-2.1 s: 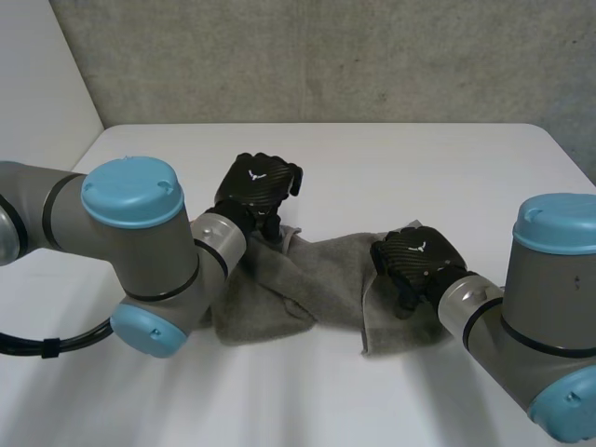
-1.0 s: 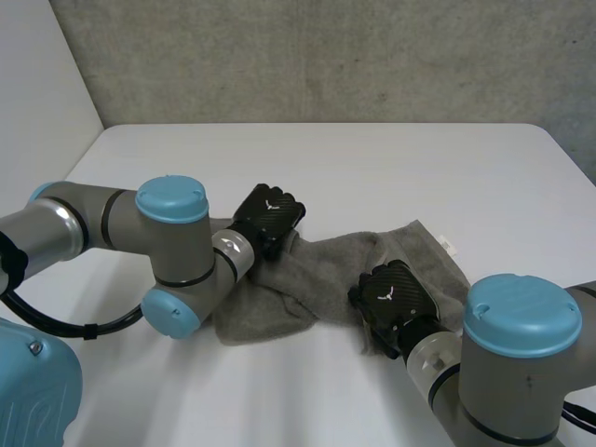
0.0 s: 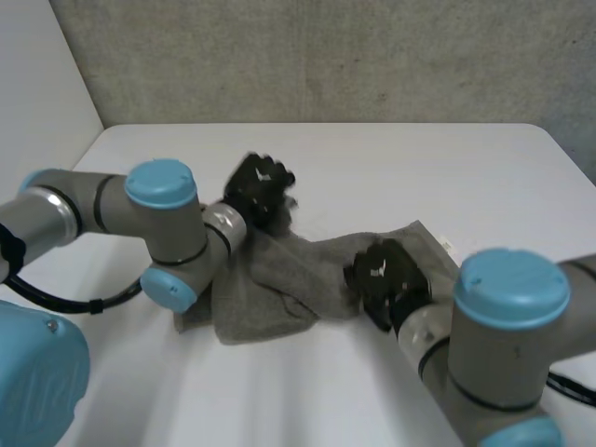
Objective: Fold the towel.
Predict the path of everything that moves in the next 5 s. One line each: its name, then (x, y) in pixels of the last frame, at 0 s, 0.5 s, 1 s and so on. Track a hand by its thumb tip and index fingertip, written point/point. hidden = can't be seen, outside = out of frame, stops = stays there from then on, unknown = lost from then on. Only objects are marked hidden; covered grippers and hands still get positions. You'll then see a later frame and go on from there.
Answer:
gray towel: (324, 275) (306, 118) (295, 216) (303, 244) (303, 244) (303, 244) (303, 244) (304, 243) (311, 240) (318, 237) (320, 214)
left hand: (277, 221)/(289, 197) (160, 66)/(167, 42) (159, 237)/(167, 208) (168, 256)/(188, 190) (148, 299)/(197, 239) (128, 324)/(163, 267) (129, 325)/(162, 271) (126, 315)/(154, 268) (114, 290)/(140, 246) (102, 266)/(126, 225) (110, 240)/(132, 206)
right hand: (380, 323)/(351, 284) (456, 54)/(445, 34) (431, 265)/(395, 231) (422, 282)/(378, 209) (424, 351)/(393, 270) (447, 368)/(412, 291) (453, 358)/(420, 287) (462, 329)/(430, 275) (498, 288)/(456, 237) (535, 247)/(481, 199) (533, 225)/(479, 182)

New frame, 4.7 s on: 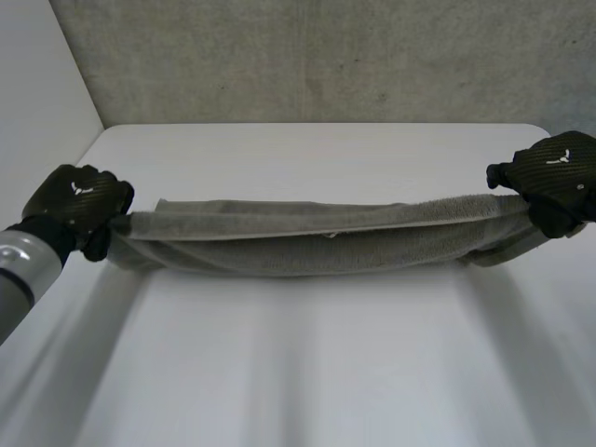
gray towel: (321, 236) (318, 199) (322, 206) (334, 257) (336, 263) (331, 253) (331, 253) (331, 253) (346, 254) (364, 256) (342, 264)
left hand: (97, 256)/(121, 216) (120, 230)/(139, 199) (114, 235)/(135, 203) (112, 265)/(137, 226) (156, 248)/(173, 219) (170, 237)/(188, 190) (160, 228)/(177, 153) (162, 262)/(184, 182) (160, 255)/(181, 173) (155, 236)/(174, 151) (174, 233)/(195, 146)
right hand: (549, 230)/(492, 183) (523, 222)/(471, 181) (532, 235)/(477, 190) (543, 262)/(488, 218) (495, 252)/(459, 221) (480, 245)/(453, 196) (491, 243)/(463, 171) (503, 290)/(477, 234) (464, 254)/(433, 209) (413, 194)/(376, 155) (377, 245)/(334, 191)

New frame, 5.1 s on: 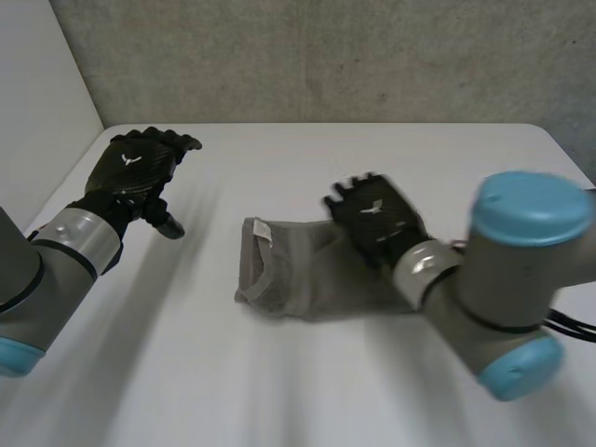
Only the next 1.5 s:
gray towel: (335, 266) (335, 266) (340, 266) (309, 274)
left hand: (179, 234)/(200, 146) (196, 250)/(218, 167) (196, 248)/(218, 162) (195, 219)/(205, 121)
right hand: (371, 261)/(327, 203) (436, 314)/(408, 275) (441, 289)/(412, 250) (340, 297)/(297, 246)

